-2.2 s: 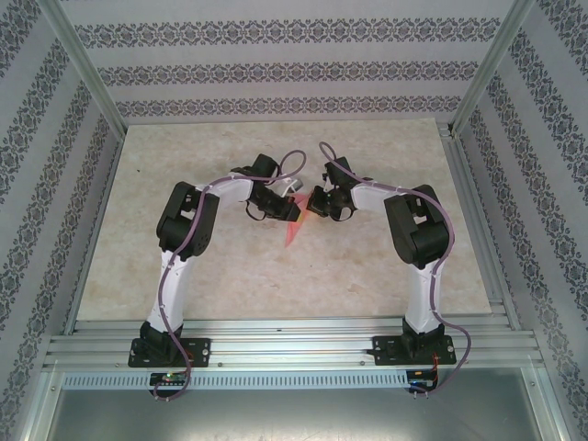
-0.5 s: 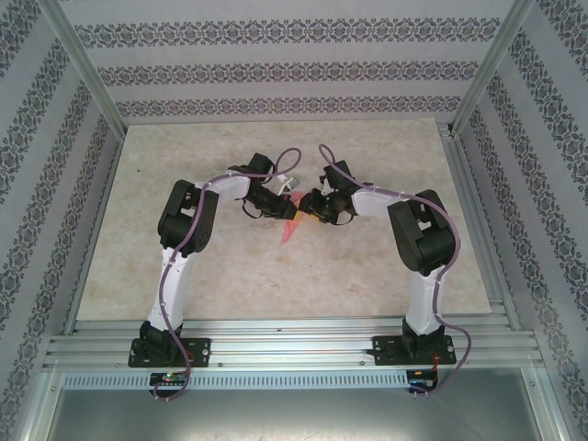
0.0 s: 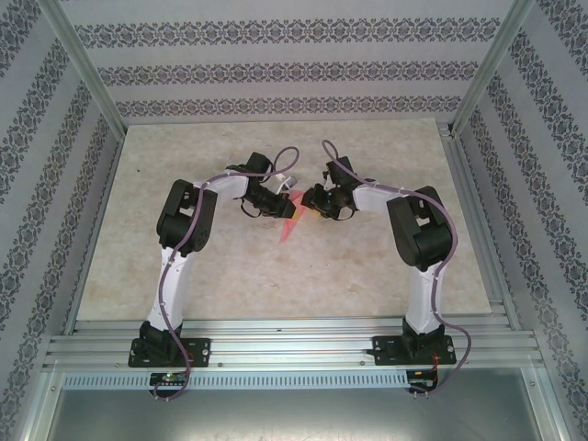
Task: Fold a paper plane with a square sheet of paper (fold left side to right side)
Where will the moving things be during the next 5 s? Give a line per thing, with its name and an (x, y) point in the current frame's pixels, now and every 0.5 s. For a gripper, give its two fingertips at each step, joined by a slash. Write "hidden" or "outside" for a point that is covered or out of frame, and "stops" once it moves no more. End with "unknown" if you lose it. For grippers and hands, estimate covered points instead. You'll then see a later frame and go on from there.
robot's left gripper: (296, 218)/(296, 218) (296, 218)/(296, 218) (296, 218)/(296, 218) (294, 216)/(300, 216) (282, 211)/(291, 211) (284, 214)/(291, 213) stops
robot's right gripper: (303, 205)/(310, 210) (299, 197)/(308, 202) (297, 200)/(306, 206) (299, 202)/(305, 206) (298, 202)/(305, 206) (298, 202)/(305, 206) (298, 202)/(305, 206) (298, 201)/(306, 206) (300, 201)/(309, 206) (305, 202)/(313, 206) (293, 213)/(298, 215)

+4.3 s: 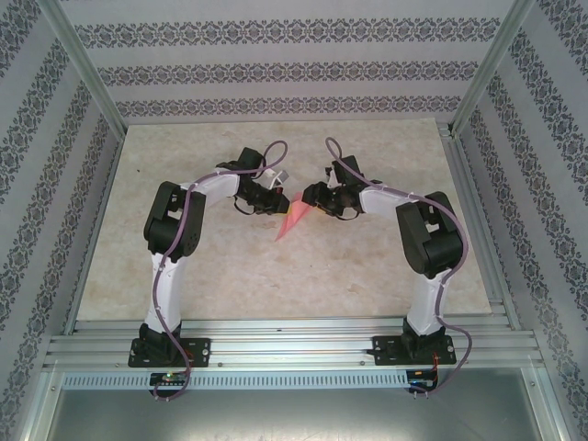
robot's left gripper: (290, 213)/(290, 213) (289, 213)/(289, 212) (287, 214)/(288, 214) (286, 216)/(286, 215) (286, 216)/(286, 216) (287, 215)/(288, 214) (283, 213)/(287, 212) (270, 227)/(277, 226) (278, 225)/(286, 225) (284, 227)/(288, 226) (283, 229)/(284, 229)
robot's right gripper: (303, 201)/(314, 207) (294, 208)/(300, 211) (293, 214)/(298, 216) stops

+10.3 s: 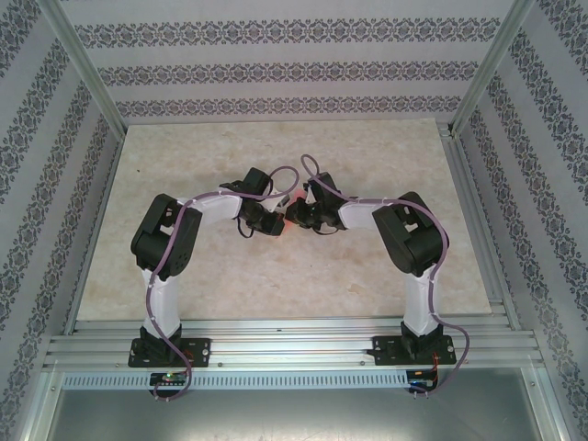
pink folded paper: (297, 209) (296, 207) (300, 203) (301, 202) stops
robot's right gripper: (285, 218)/(288, 219) (288, 217)/(290, 218) (291, 214)/(294, 215) (293, 213)/(295, 214) (294, 212)/(297, 213) (294, 212)/(297, 213) (294, 212)/(297, 213) (298, 210)/(300, 210) (306, 202)/(308, 203) (320, 188)/(323, 189) (339, 175)/(342, 176)

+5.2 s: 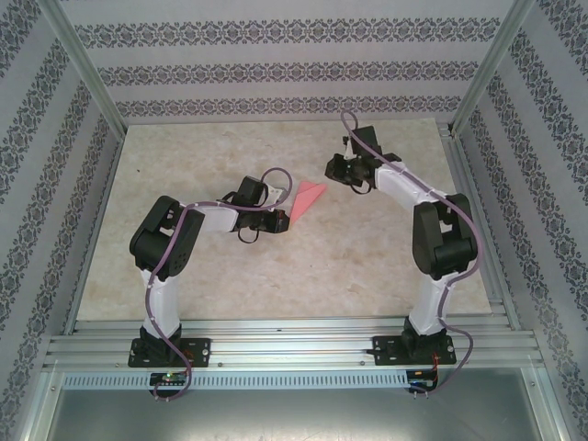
robot's left gripper: (288, 227)/(289, 227) (288, 227)/(288, 227) (282, 233)/(283, 233) (273, 241)/(274, 241) (261, 236)/(267, 236) (264, 221)/(273, 221) (252, 221)/(265, 221) (263, 223)/(274, 221) (264, 222)/(275, 220) (253, 233)/(266, 230) (252, 234)/(266, 231)
robot's right gripper: (328, 173)/(331, 175) (297, 205)/(300, 206) (297, 206)/(300, 207) (299, 204)/(302, 205) (315, 181)/(327, 184) (309, 204)/(327, 208) (300, 203)/(311, 205) (322, 217)/(331, 219) (291, 187)/(303, 190) (285, 207)/(298, 207) (292, 209)/(305, 208)

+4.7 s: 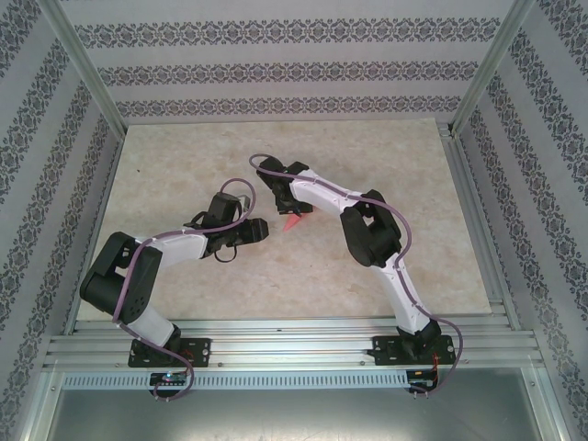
pink folded paper: (303, 199) (307, 203) (312, 213) (317, 224) (319, 226) (321, 226) (323, 226) (323, 226) (321, 226) (328, 202) (336, 176)
robot's left gripper: (253, 233)/(266, 230) (252, 234)/(266, 231) (251, 232)/(265, 229) (249, 234)/(263, 231) (248, 233)/(262, 231) (248, 233)/(262, 231) (248, 234)/(262, 231) (248, 234)/(262, 231) (248, 234)/(262, 231) (245, 232)/(260, 229) (218, 221)/(247, 217)
robot's right gripper: (291, 209)/(305, 208) (296, 212)/(303, 211) (310, 212)/(310, 212) (317, 230)/(321, 230) (317, 234)/(325, 233) (309, 226)/(323, 225) (311, 228)/(327, 227) (315, 225)/(328, 225) (318, 235)/(326, 235) (326, 233)/(326, 233) (338, 182)/(338, 182)

